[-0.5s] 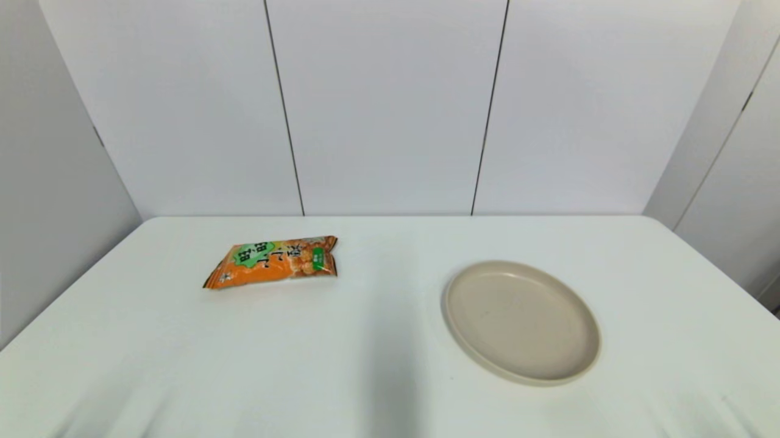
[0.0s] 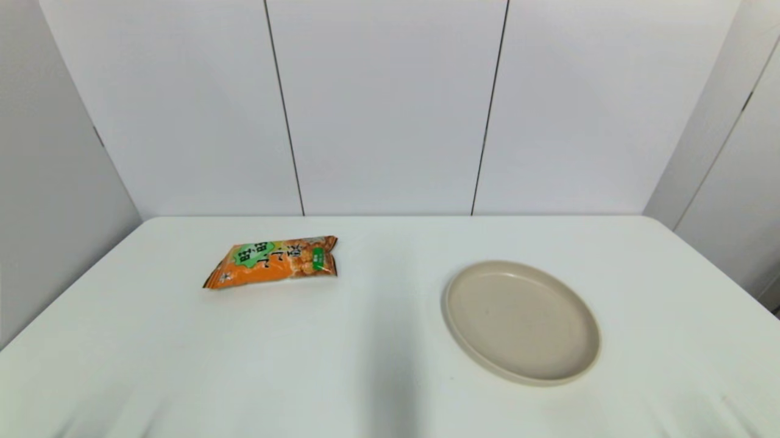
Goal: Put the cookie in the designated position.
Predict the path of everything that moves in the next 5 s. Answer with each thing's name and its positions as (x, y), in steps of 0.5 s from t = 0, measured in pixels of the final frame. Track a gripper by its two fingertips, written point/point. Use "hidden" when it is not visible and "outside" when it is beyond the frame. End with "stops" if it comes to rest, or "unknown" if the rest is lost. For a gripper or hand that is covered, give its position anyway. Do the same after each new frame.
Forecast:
orange snack packet: (273, 260) (273, 260) (273, 260) (273, 260) (273, 260) (274, 260) (274, 261) (275, 259) (302, 226) (329, 193) (356, 197)
left gripper: outside outside outside (166, 244)/(116, 179) (212, 259)/(172, 203) (257, 274)/(229, 227) (291, 283)/(272, 246) (294, 276)/(277, 249) (323, 233)/(302, 213) (351, 190)/(326, 177) (377, 187)/(351, 179)

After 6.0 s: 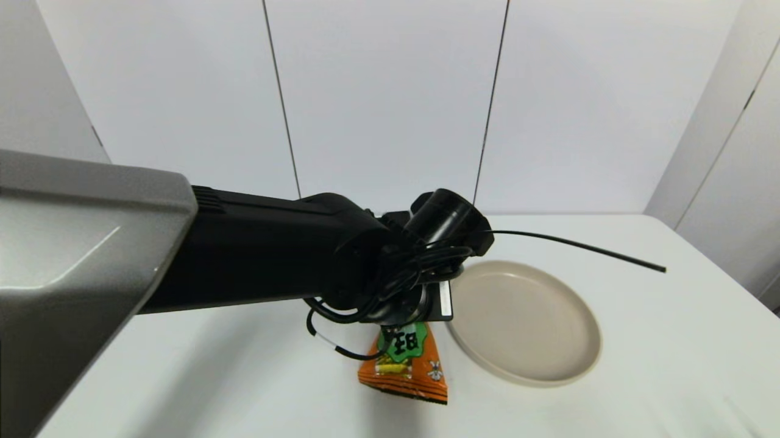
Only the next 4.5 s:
orange snack packet: (409, 321) (407, 316) (404, 310) stops
left gripper: (423, 298)/(399, 293) (416, 314)/(369, 283) (410, 330)/(340, 273) (395, 344)/(306, 266) (275, 340)/(194, 302) (154, 335)/(82, 339) (66, 332)/(0, 365) outside outside outside

